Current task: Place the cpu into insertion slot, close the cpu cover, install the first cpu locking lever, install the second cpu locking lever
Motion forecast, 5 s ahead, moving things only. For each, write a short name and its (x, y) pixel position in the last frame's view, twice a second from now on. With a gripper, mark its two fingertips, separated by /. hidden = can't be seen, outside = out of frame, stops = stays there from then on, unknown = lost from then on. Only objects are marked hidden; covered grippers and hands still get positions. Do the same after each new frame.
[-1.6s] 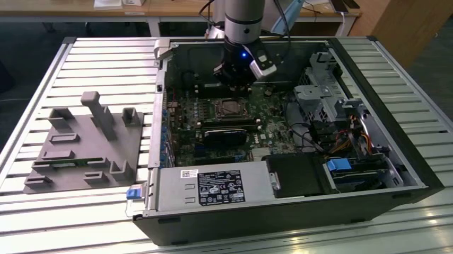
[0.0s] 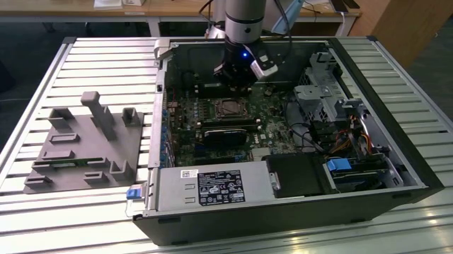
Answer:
gripper: (236, 100)/(236, 100) (237, 96)/(236, 96) (237, 94)/(237, 94) (237, 95)/(237, 95) (238, 98)/(238, 98) (239, 102)/(238, 102) (239, 105)/(239, 105) (239, 103)/(239, 103) (239, 104)/(239, 104) (240, 107)/(239, 107) (240, 109)/(240, 109)

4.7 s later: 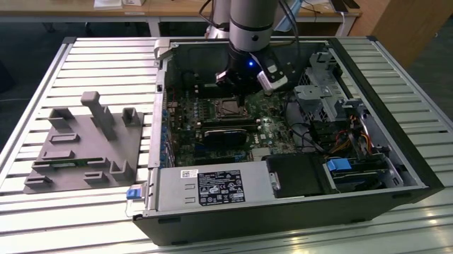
gripper: (240, 108)/(240, 108) (240, 111)/(240, 111) (241, 113)/(240, 113) (240, 115)/(239, 115) (234, 116)/(234, 116) (230, 116)/(230, 116) (230, 118)/(230, 118) (228, 118)/(228, 118) (224, 119)/(224, 119) stops

